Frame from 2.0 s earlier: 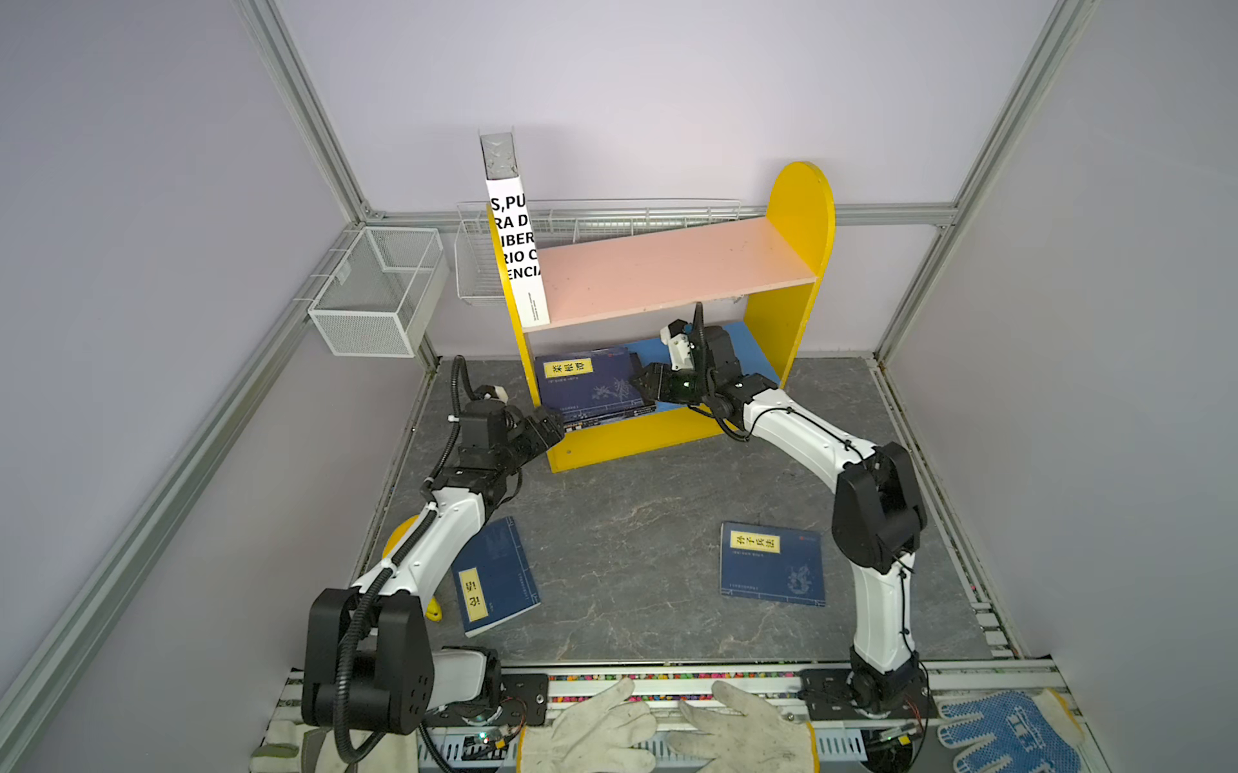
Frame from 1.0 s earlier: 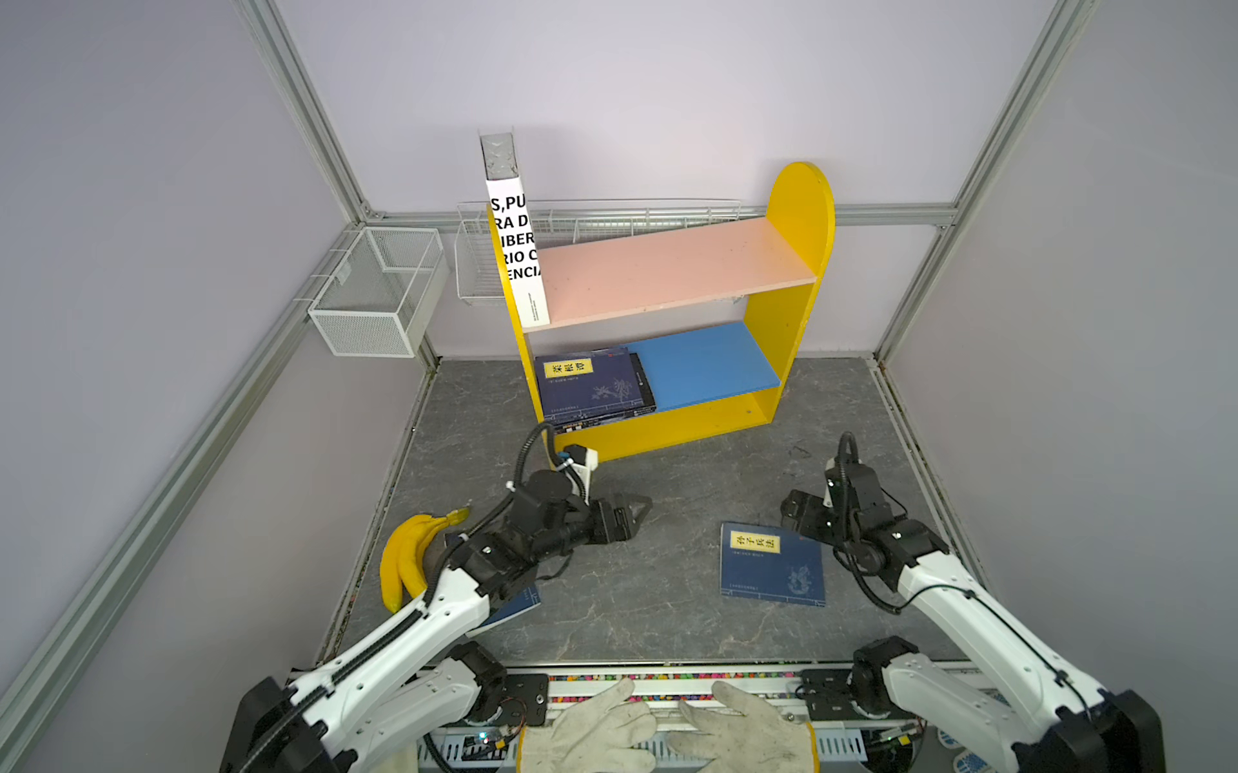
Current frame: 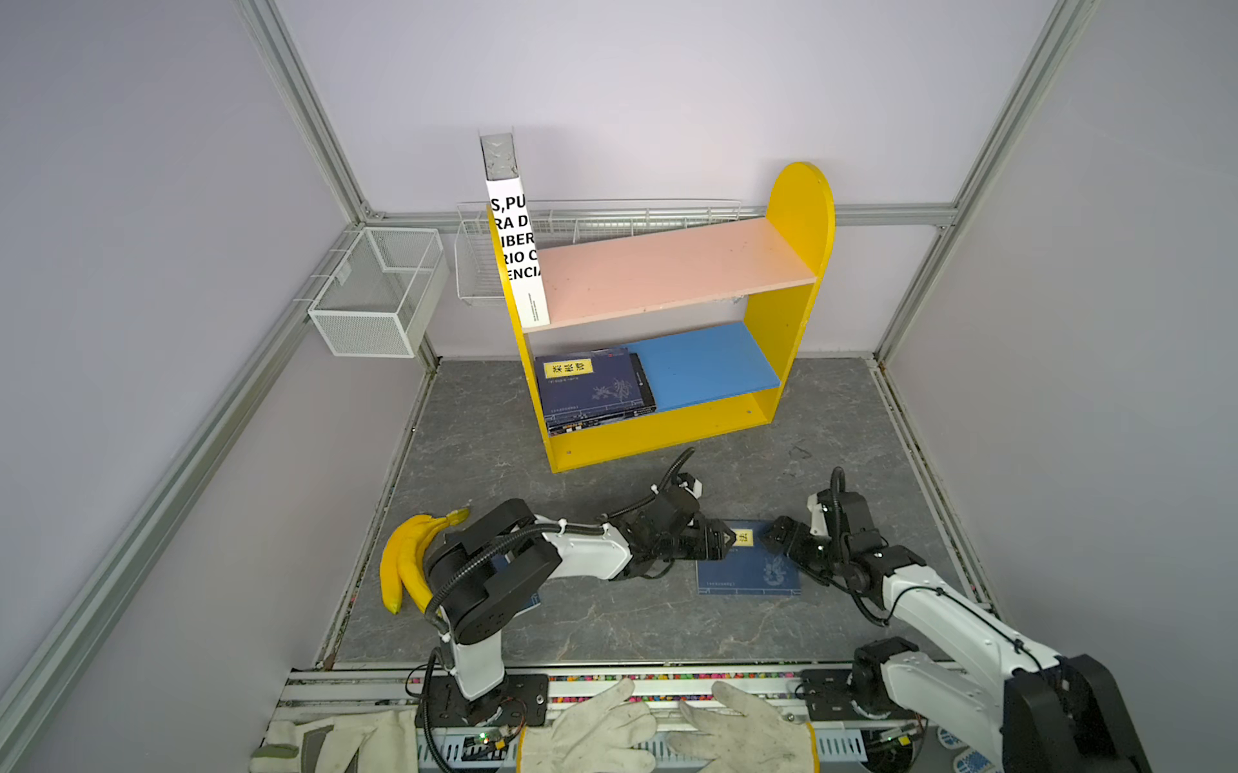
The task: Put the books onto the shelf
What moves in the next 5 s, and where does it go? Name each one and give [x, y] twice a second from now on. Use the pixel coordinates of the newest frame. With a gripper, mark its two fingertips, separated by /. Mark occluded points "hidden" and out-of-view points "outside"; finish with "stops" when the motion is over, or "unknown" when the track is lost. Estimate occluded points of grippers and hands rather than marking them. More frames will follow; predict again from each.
blue book with long yellow label: [749, 557] [743, 545] [744, 538] [747, 528] [750, 522] [750, 520] [746, 523] [730, 532] [693, 492] [669, 467] [673, 467]
robot's left gripper: [701, 539]/[735, 539] [706, 530]/[732, 531] [712, 513]/[738, 514] [731, 509]/[760, 509] [744, 507]/[773, 504] [740, 508]/[765, 505] [728, 505]/[739, 503] [699, 513]/[703, 512] [672, 475]/[676, 474] [630, 442]/[633, 443] [637, 444]/[640, 444]
robot's right gripper: [759, 536]/[793, 557] [753, 524]/[784, 544] [745, 516]/[775, 535] [741, 513]/[769, 531] [738, 509]/[764, 527] [736, 507]/[762, 525] [735, 506]/[760, 523] [736, 506]/[762, 523] [740, 486]/[766, 501] [723, 479]/[728, 487] [714, 478]/[711, 478]

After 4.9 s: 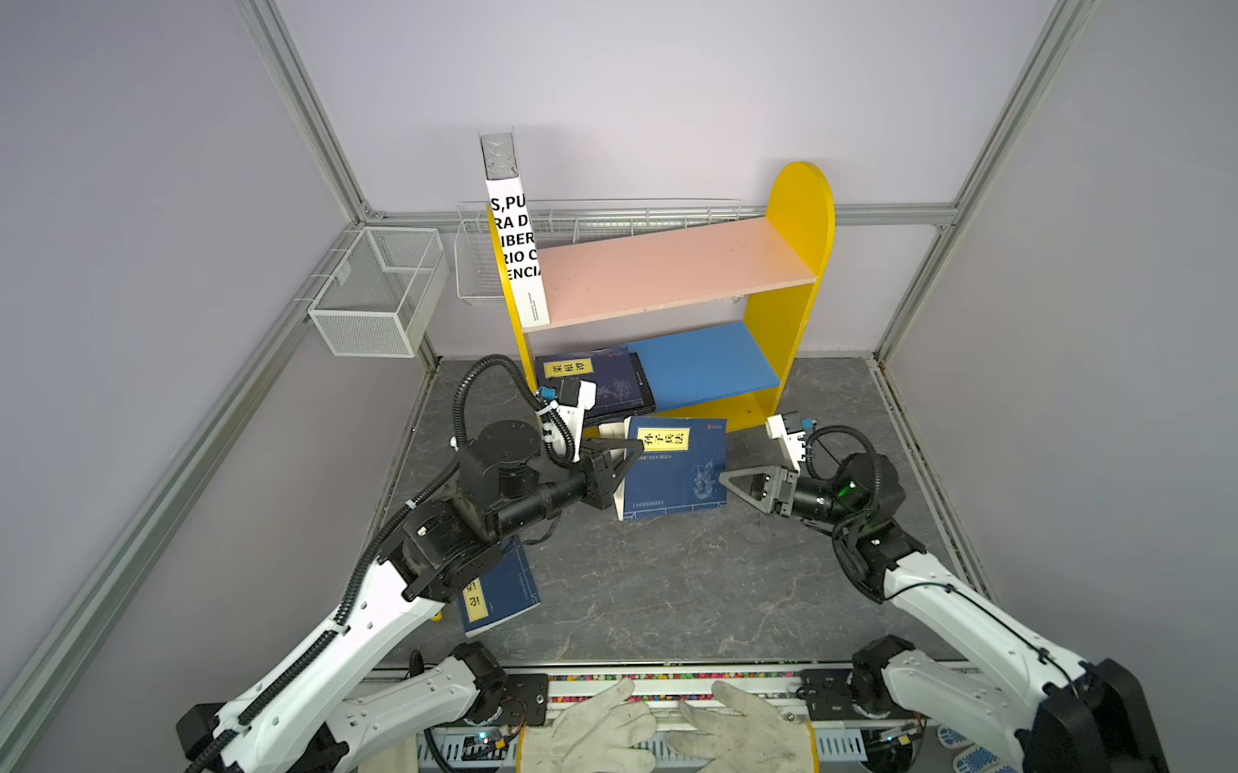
blue book with long yellow label: [673, 468] [674, 462] [669, 457] [663, 452] [652, 441] [641, 425] [634, 409] [628, 393] [604, 381] [589, 374] [588, 380]
robot's left gripper: [636, 444]/[640, 444] [632, 440]/[636, 441] [605, 433]/[613, 433] [576, 465]/[609, 455] [612, 464]/[618, 460] [605, 443]/[607, 442] [602, 441]/[604, 440] [536, 433]/[565, 421] [500, 443]/[540, 425] [500, 440]/[541, 422] [503, 432]/[543, 413]
robot's right gripper: [718, 476]/[715, 476] [705, 479]/[699, 477] [701, 472]/[700, 472] [697, 468]/[697, 469] [685, 459]/[685, 459] [677, 436]/[677, 437] [678, 437]/[677, 438] [662, 407]/[663, 408] [631, 388]/[633, 389] [619, 376]/[621, 377] [618, 385]/[619, 386]

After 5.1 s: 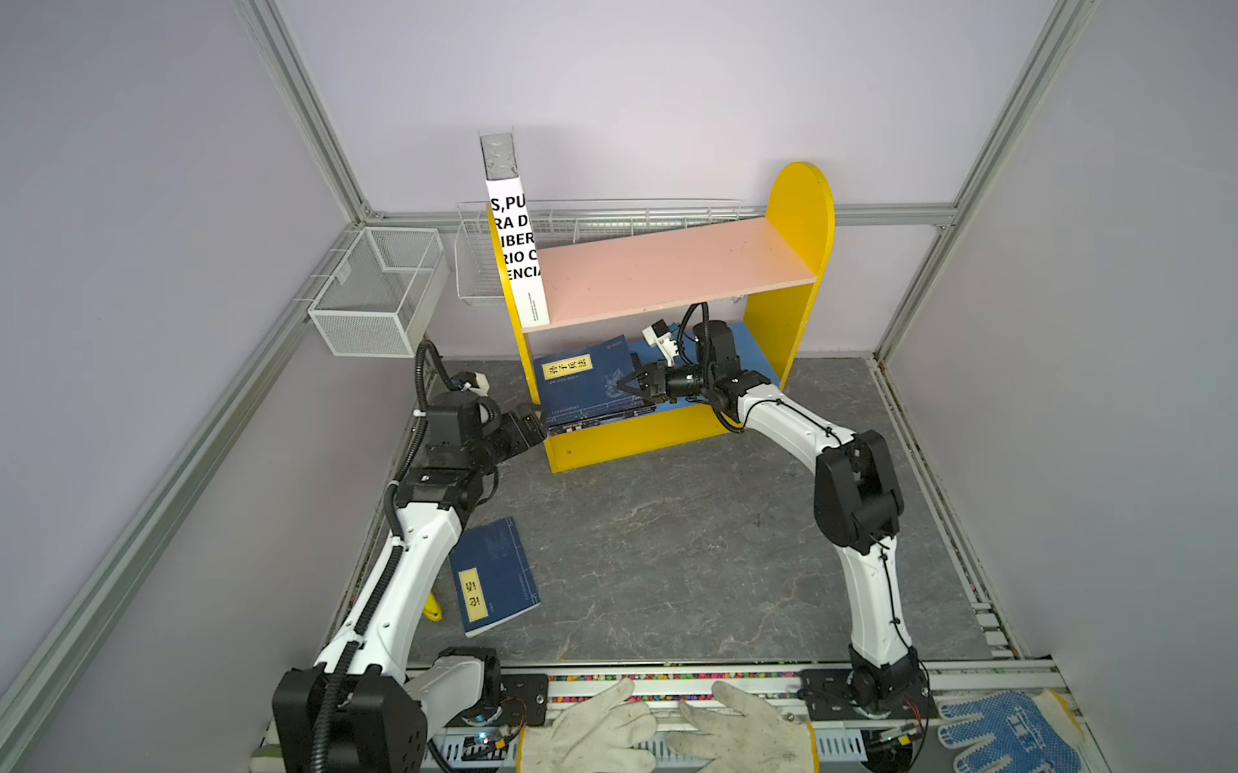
robot's left gripper: [504, 428]/[543, 410] [509, 414]/[546, 395] [516, 416]/[555, 398] [518, 417]/[554, 397] [519, 419]/[554, 399] [518, 404]/[560, 387] [489, 505]/[531, 479] [462, 592]/[498, 547] [466, 591]/[495, 543] [487, 559]/[510, 514] [451, 607]/[472, 553]
robot's right gripper: [617, 385]/[619, 386] [617, 381]/[618, 383] [617, 382]/[618, 383] [616, 382]/[619, 384] [639, 371]/[649, 376] [640, 377]/[652, 381] [632, 424]/[653, 425] [571, 538]/[602, 531] [530, 553]/[562, 547] [511, 575]/[537, 573] [516, 570]/[544, 568]

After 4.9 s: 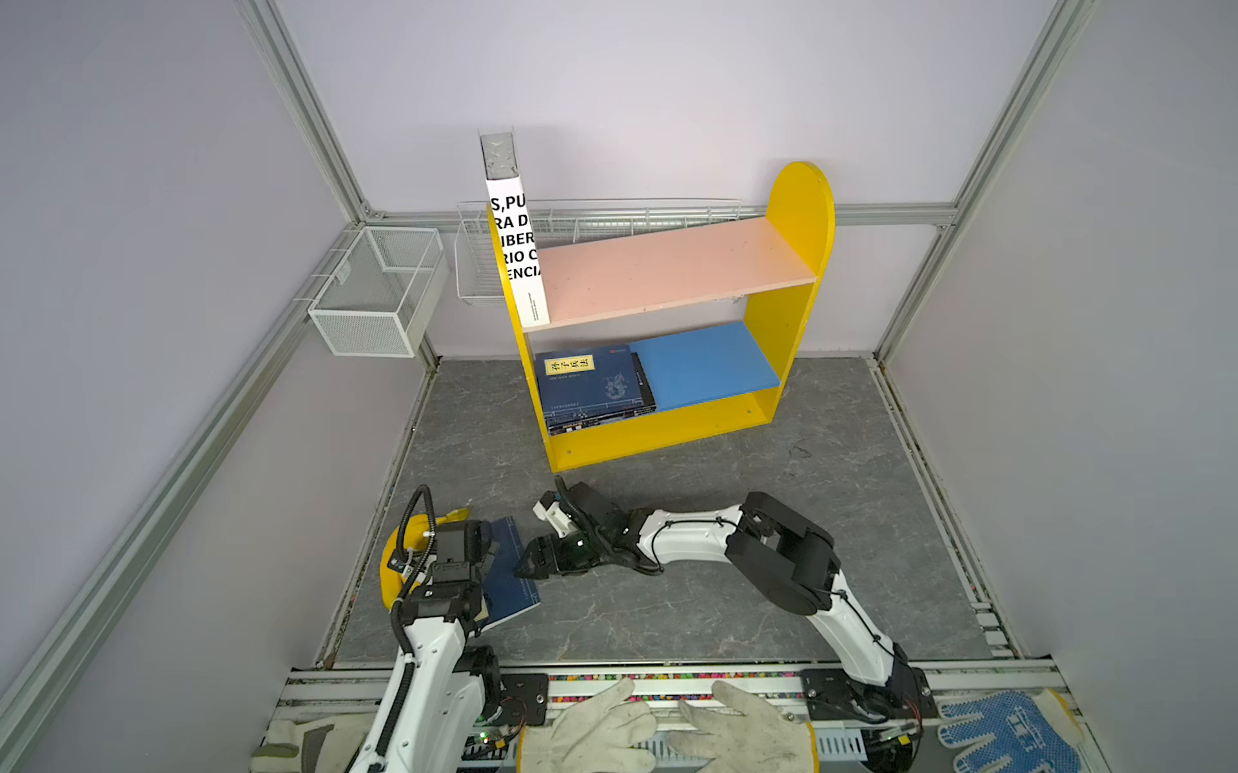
blue book with short yellow label: [495, 576] [502, 561] [512, 547] [526, 529] [535, 525] [567, 521] [596, 495] [595, 502] [586, 518] [581, 524] [577, 528]
robot's left gripper: [454, 599]/[476, 546] [466, 582]/[484, 532] [484, 566]/[504, 520] [512, 548]/[532, 507] [519, 552]/[539, 511] [522, 541]/[545, 502] [536, 511]/[554, 477] [547, 512]/[555, 476] [555, 508]/[559, 491] [556, 514]/[558, 510] [552, 520]/[553, 516]
robot's right gripper: [515, 572]/[542, 570] [517, 565]/[544, 564] [538, 542]/[552, 550] [525, 535]/[534, 542] [531, 541]/[537, 544] [577, 549]/[580, 548] [637, 514]/[640, 511] [631, 518]/[633, 513] [623, 526]/[624, 520] [614, 555]/[622, 516] [574, 576]/[582, 532]

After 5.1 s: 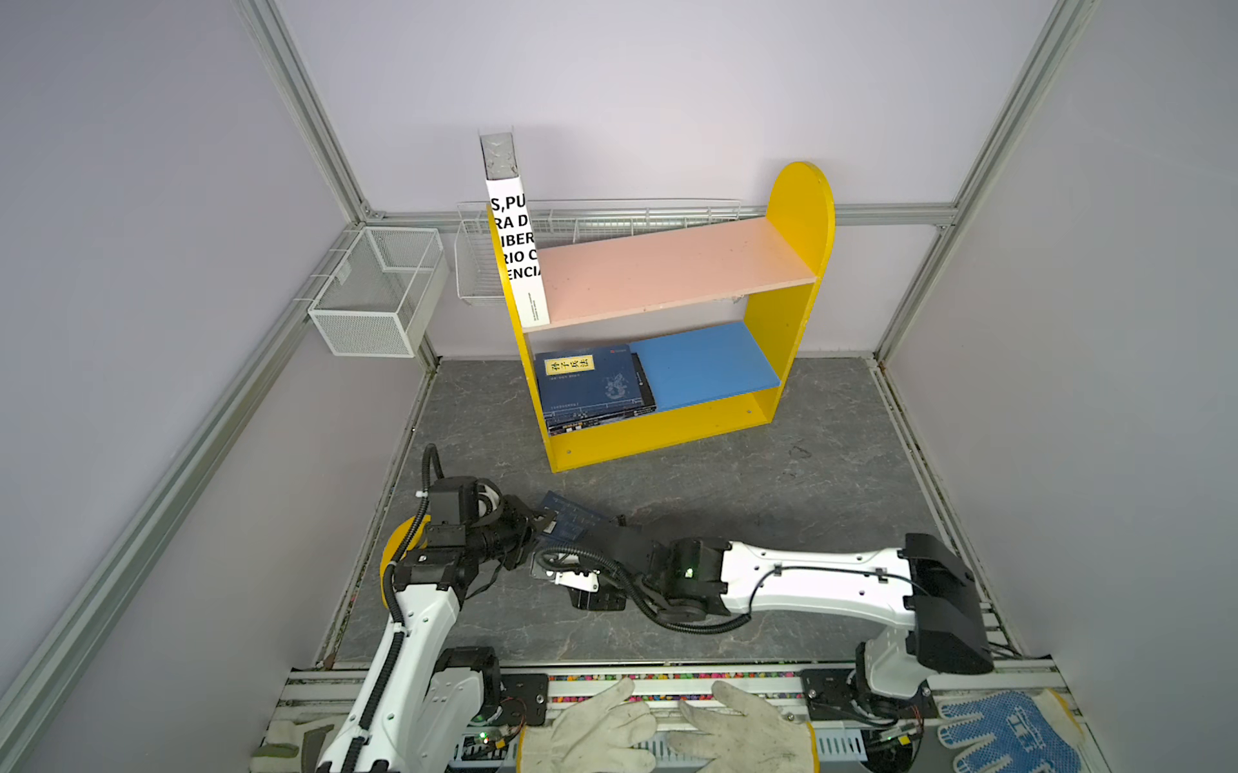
blue book with short yellow label: [576, 528] [576, 530] [576, 528] [590, 528] [689, 466] [735, 444] [738, 430] [729, 419] [710, 419] [652, 419] [659, 460]
robot's left gripper: [552, 519]/[554, 515] [552, 524]/[553, 519] [548, 520]/[549, 515] [541, 509]/[551, 476] [583, 493]/[600, 468] [663, 485]/[684, 464] [682, 482]/[703, 460] [706, 459]/[716, 439] [699, 441]/[700, 438] [636, 441]/[638, 439] [634, 476]/[636, 475]
robot's right gripper: [569, 582]/[575, 543] [555, 556]/[559, 541] [554, 544]/[556, 537] [590, 517]/[593, 512] [711, 441]/[715, 441] [771, 430]/[773, 432] [779, 419]/[781, 421] [766, 413]/[767, 415] [752, 415]/[752, 420] [759, 394]/[783, 400] [719, 438]/[725, 439]

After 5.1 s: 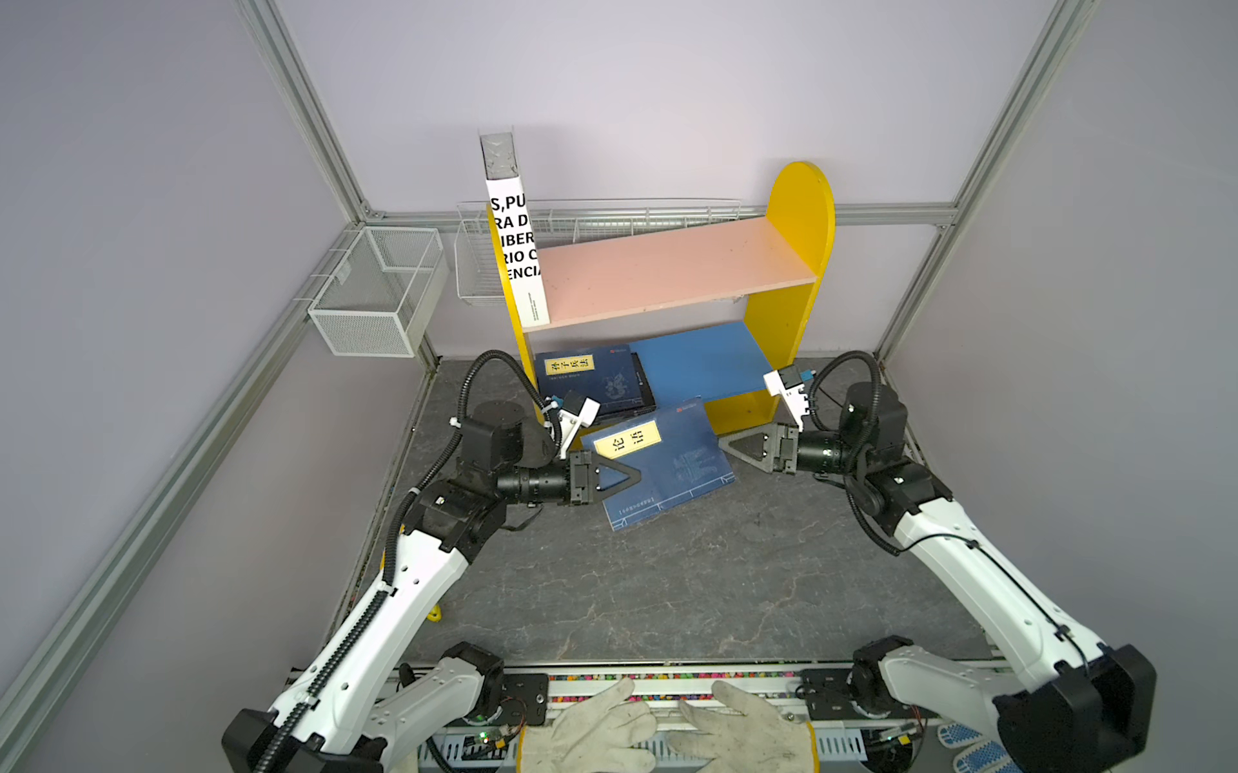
blue book with short yellow label: [660, 466] [660, 470] [660, 471] [658, 468] [645, 417] [621, 376] [596, 369] [589, 371] stops
robot's left gripper: [635, 477]/[637, 476] [636, 481]/[638, 481] [637, 483]/[639, 483] [633, 479]/[636, 480] [568, 434]/[604, 434] [477, 448]/[535, 434] [480, 446]/[536, 427] [484, 437]/[537, 417] [505, 420]/[554, 402] [515, 405]/[559, 384] [516, 411]/[555, 386]
robot's right gripper: [717, 444]/[722, 443] [699, 471]/[699, 469] [701, 482]/[701, 481] [704, 493]/[704, 493] [682, 444]/[683, 445] [651, 394]/[652, 395] [629, 377]/[630, 379] [618, 385]/[620, 386] stops

